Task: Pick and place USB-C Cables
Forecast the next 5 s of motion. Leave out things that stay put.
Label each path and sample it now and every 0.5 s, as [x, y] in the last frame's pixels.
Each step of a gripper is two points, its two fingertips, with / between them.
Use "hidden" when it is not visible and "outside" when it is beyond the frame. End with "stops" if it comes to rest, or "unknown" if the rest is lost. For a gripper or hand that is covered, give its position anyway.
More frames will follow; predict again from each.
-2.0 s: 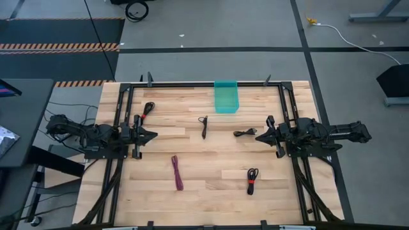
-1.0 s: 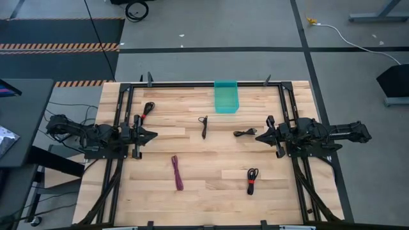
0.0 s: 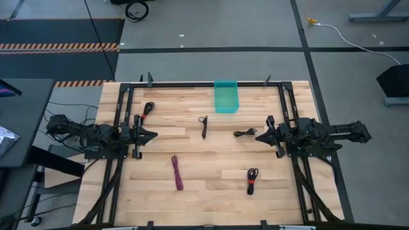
robot's left gripper: [157, 134]/[157, 135] [157, 134]/[157, 135] [157, 134]/[157, 135] [159, 134]/[159, 134] [157, 125]/[158, 129] [150, 115]/[153, 123] [152, 114]/[157, 121] [150, 110]/[156, 116] [153, 112]/[159, 118] [167, 120]/[170, 128] [168, 136]/[169, 145]
robot's right gripper: [256, 139]/[255, 138] [256, 138]/[255, 138] [264, 130]/[264, 129] [272, 125]/[272, 125] [272, 125]/[272, 125] [272, 124]/[272, 124] [274, 121]/[273, 118] [265, 127]/[262, 121] [254, 134]/[252, 128] [241, 135]/[242, 128] [247, 137]/[248, 131]

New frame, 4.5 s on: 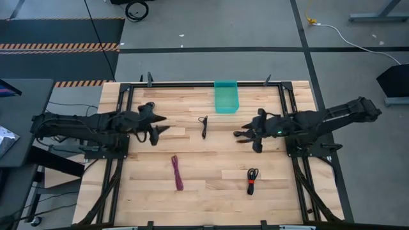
small black coiled cable: [245, 133] [244, 133] [244, 132] [243, 132] hidden [226, 100] stops
robot's left gripper: [167, 120]/[170, 128] [168, 136]/[169, 145] stops
robot's right gripper: [241, 135]/[242, 128] [247, 137]/[248, 131] [248, 136]/[248, 130] [246, 131]/[247, 129] [230, 119]/[230, 118] [224, 100]/[224, 100] [225, 100]/[228, 97] [225, 102]/[229, 96] [231, 139]/[233, 132] [250, 175]/[246, 167] [257, 189]/[251, 182]

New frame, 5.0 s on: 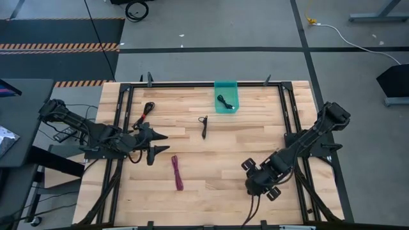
black cable with red strap: [252, 181] hidden hidden [239, 178] hidden hidden [226, 95] stops
robot's right gripper: [257, 189]/[251, 182] [257, 186]/[251, 180] [252, 185]/[247, 179] [236, 173]/[235, 172] [220, 122]/[221, 121] [220, 96]/[221, 95] [220, 97]/[222, 96] [222, 95]/[227, 92] [218, 100]/[221, 95] [203, 126]/[200, 120] [205, 129]/[200, 125]

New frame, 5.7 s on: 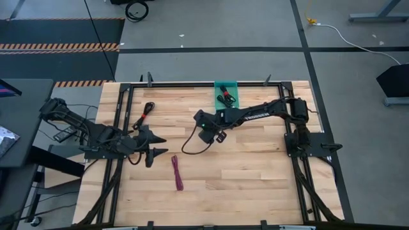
robot's left gripper: [166, 141]/[168, 150] [166, 141]/[168, 149] [166, 140]/[168, 149] [166, 140]/[168, 149] [166, 140]/[168, 149] [166, 140]/[168, 149] [166, 140]/[168, 149] [166, 140]/[168, 149] [166, 140]/[168, 148] [166, 149]/[165, 159] [144, 122]/[151, 127]
robot's right gripper: [205, 131]/[201, 126] [210, 131]/[206, 127] [208, 131]/[204, 127] [204, 133]/[200, 129] [200, 123]/[199, 123] [214, 93]/[214, 92] [221, 92]/[222, 91] [221, 95]/[225, 91] [211, 116]/[214, 109] [207, 147]/[206, 140] [198, 174]/[194, 166]

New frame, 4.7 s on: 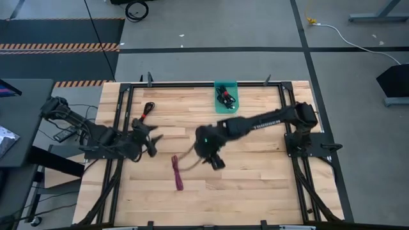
long black cable with red strap: [144, 115] [144, 115] [144, 115] [144, 115] [146, 113] [159, 115] [182, 121] [187, 127] [191, 132] [193, 133] hidden
robot's left gripper: [158, 127]/[163, 135] [142, 121]/[150, 125] [138, 119]/[144, 121] [136, 124]/[143, 126] [138, 126]/[140, 127] [151, 126]/[153, 127] [174, 130]/[175, 131] [178, 137]/[178, 139] [182, 141]/[182, 143] [181, 141]/[182, 143] [179, 135]/[180, 139]
robot's right gripper: [203, 163]/[199, 155] [194, 179]/[190, 171] [200, 193]/[196, 185] [208, 195]/[202, 187] [206, 192]/[201, 184] [203, 193]/[198, 185] [209, 155]/[207, 149] [200, 142]/[196, 136] [198, 128]/[193, 116] [198, 127]/[198, 126] [205, 122]/[205, 121]

